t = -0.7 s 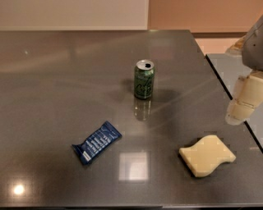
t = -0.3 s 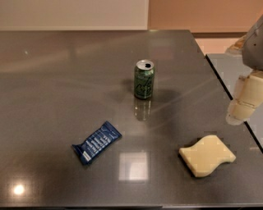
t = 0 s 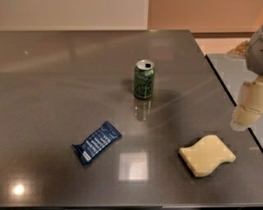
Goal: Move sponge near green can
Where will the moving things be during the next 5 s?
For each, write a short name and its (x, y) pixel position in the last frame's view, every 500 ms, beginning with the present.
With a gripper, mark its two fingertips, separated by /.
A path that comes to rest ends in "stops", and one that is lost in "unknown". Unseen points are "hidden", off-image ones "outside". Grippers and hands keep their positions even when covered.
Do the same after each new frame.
yellow sponge: (207, 156) (207, 156) (207, 156) (207, 156) (207, 156) (206, 155) (206, 155) (204, 149) (199, 134) (192, 114) (185, 105)
robot gripper: (227, 55)/(237, 128) (219, 75)/(241, 150) (214, 89)/(242, 164) (209, 100)/(240, 175) (205, 111)/(238, 185) (204, 122)/(228, 176) (204, 133)/(217, 167) (204, 131)/(214, 157) (201, 119)/(208, 140) (195, 102)/(199, 120) (189, 94)/(191, 111)

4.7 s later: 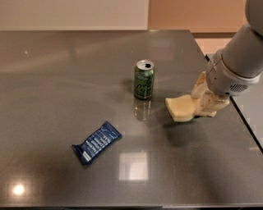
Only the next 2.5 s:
yellow sponge: (189, 108) (183, 104) (178, 100) (174, 97) (174, 100) (174, 103)
robot gripper: (193, 96)/(195, 114) (187, 93)/(189, 109) (182, 90)/(182, 105) (178, 87)/(178, 102) (178, 79)/(180, 109) (178, 71)/(182, 116)

